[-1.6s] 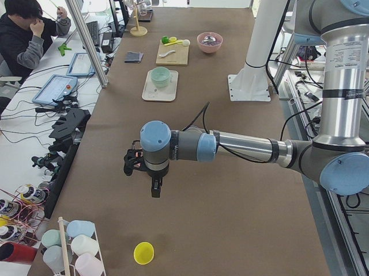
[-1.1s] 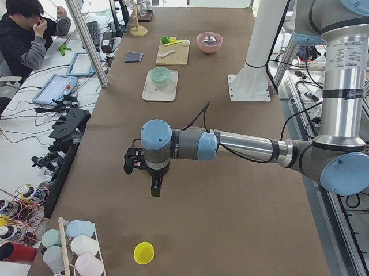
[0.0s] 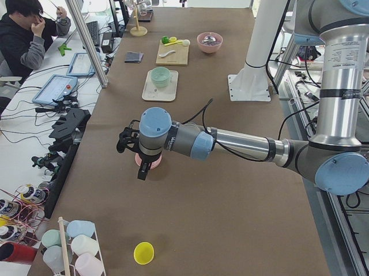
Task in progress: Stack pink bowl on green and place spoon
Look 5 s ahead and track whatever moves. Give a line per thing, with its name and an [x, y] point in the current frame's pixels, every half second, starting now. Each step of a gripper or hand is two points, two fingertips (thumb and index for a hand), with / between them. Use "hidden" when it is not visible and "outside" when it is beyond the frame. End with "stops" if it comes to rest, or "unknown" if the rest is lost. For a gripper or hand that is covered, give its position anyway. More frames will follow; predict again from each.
small pink bowl: [148, 160] [148, 160] [148, 160] [148, 160] [148, 160] [148, 160] [148, 160] [148, 160] [148, 160] [148, 160] [146, 153]
hand on the left: [33, 24]/[37, 16] [33, 24]/[38, 16] [32, 24]/[38, 15] [33, 23]/[38, 16] [34, 22]/[39, 18] [36, 21]/[39, 19] [35, 21]/[37, 19] [32, 20]/[34, 17] [25, 17]/[27, 11] [18, 14]/[21, 6] [32, 4]/[32, 0]
hand on the right: [57, 11]/[58, 7] [57, 11]/[57, 7] [57, 11]/[57, 7] [55, 12]/[56, 8] [53, 13]/[53, 9] [50, 14]/[51, 10] [48, 13]/[48, 9] [45, 13]/[45, 8] [41, 12]/[40, 7] [37, 12]/[36, 6] [43, 13]/[41, 10]
robot's left gripper: [143, 175]/[151, 155] [142, 177]/[150, 157] [144, 177]/[152, 159] [143, 183]/[152, 167] [143, 178]/[151, 163] [144, 173]/[149, 163] [145, 171]/[148, 167] [143, 169]/[145, 164] [143, 169]/[145, 164] [144, 168]/[146, 164] [144, 159]/[144, 159]
robot's right gripper: [184, 7]/[181, 3] [183, 9]/[180, 5] [184, 16]/[181, 12] [183, 22]/[180, 17] [182, 25]/[180, 21] stops

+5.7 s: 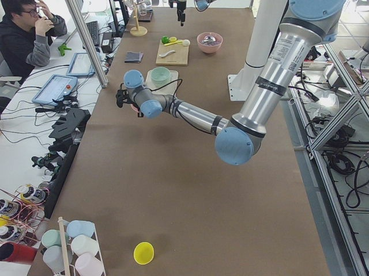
small pink bowl: [142, 105] [149, 92] [156, 79] [161, 69] [161, 71] stops
hand on the left: [38, 20]/[42, 17] [32, 22]/[36, 19] [25, 24]/[31, 21] [20, 26]/[27, 23] stops
hand on the right: [41, 8]/[37, 4] [43, 23]/[40, 22] [46, 38]/[43, 40] [47, 49]/[46, 52] stops
robot's left gripper: [143, 114]/[143, 113] [153, 82]/[153, 81] [160, 75]/[160, 74] [164, 77]/[164, 76] [164, 78]/[164, 78] [163, 79]/[163, 79] [162, 80]/[162, 80] [162, 81]/[162, 80] [160, 83]/[159, 74] [151, 107]/[154, 93] [140, 152]/[148, 136]
robot's right gripper: [182, 26]/[180, 21] [182, 26]/[180, 21] [182, 26]/[180, 21] [182, 26]/[180, 21] [182, 26]/[180, 21] [182, 26]/[180, 21] [182, 26]/[180, 21] [182, 26]/[180, 21] [182, 26]/[179, 22] [178, 30]/[174, 25] [175, 43]/[170, 37]

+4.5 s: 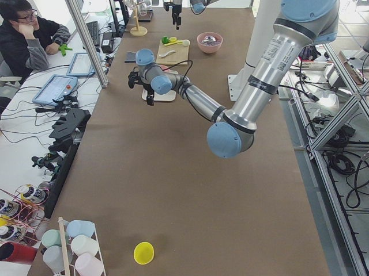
white spoon: [167, 53] [167, 53] [167, 53] [167, 53] [167, 53] [166, 53] [161, 50] [159, 51] [161, 60] [163, 68] [163, 71]
robot's left gripper: [152, 105]/[154, 92] [141, 150]/[148, 134] [140, 175]/[150, 157] [140, 176]/[150, 158] [141, 176]/[151, 158] [141, 176]/[151, 159] [141, 177]/[151, 159] [149, 192]/[155, 171] [158, 198]/[163, 177] [160, 199]/[164, 178] [161, 200]/[165, 179]
robot's right gripper: [178, 30]/[175, 25] [175, 42]/[170, 36] [174, 53]/[168, 48] [173, 54]/[170, 50] [173, 54]/[171, 51] [172, 53]/[171, 52] [168, 51]/[167, 50] [165, 49]/[164, 48] [168, 57]/[168, 56] [169, 70]/[169, 68] [168, 71]/[168, 69]

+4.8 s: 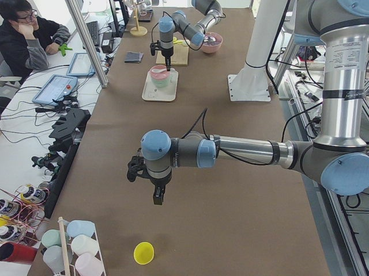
robot's left gripper: [160, 200]/[165, 179] [161, 200]/[165, 179] [161, 200]/[165, 179] [162, 200]/[165, 179] [167, 202]/[168, 180] [169, 202]/[171, 180] [168, 193]/[170, 171] [168, 191]/[170, 170] [167, 187]/[170, 167] [167, 190]/[170, 169] [168, 191]/[171, 170]
robot's right gripper: [169, 71]/[169, 69] [168, 71]/[168, 69] [166, 72]/[166, 65] [156, 60]/[156, 51] [147, 34]/[148, 28] [156, 14]/[156, 8] [172, 6]/[172, 1] [186, 8]/[187, 4] stops

